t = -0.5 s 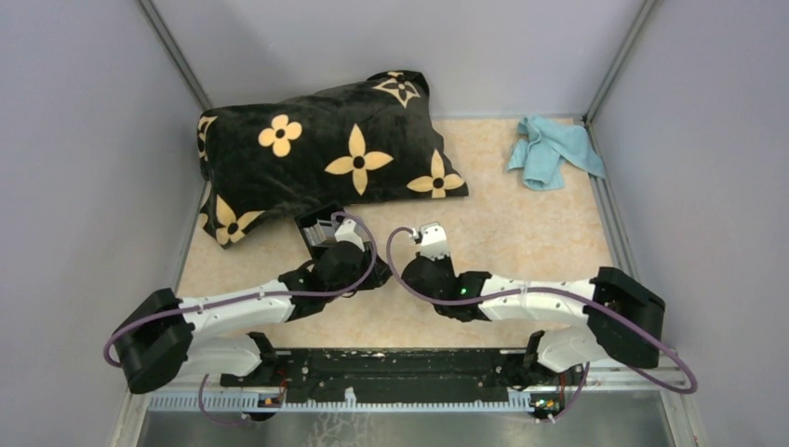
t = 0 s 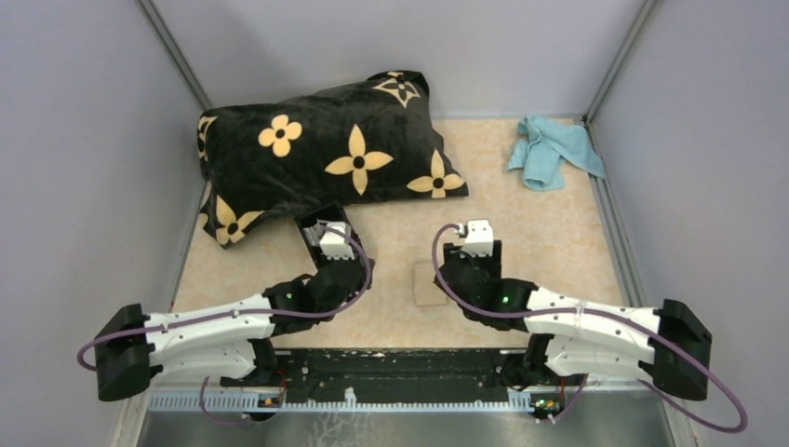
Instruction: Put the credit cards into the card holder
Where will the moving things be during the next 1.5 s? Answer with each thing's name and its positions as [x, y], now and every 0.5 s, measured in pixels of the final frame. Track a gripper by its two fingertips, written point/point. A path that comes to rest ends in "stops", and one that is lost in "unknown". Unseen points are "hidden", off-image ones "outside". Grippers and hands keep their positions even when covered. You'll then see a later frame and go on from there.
robot's left gripper: [365, 259]/[372, 259] [319, 254]/[335, 251] [311, 254]/[340, 251] [310, 254]/[340, 251]
robot's right gripper: [456, 253]/[482, 252] [466, 253]/[502, 254] [467, 253]/[504, 257] [470, 248]/[509, 254]

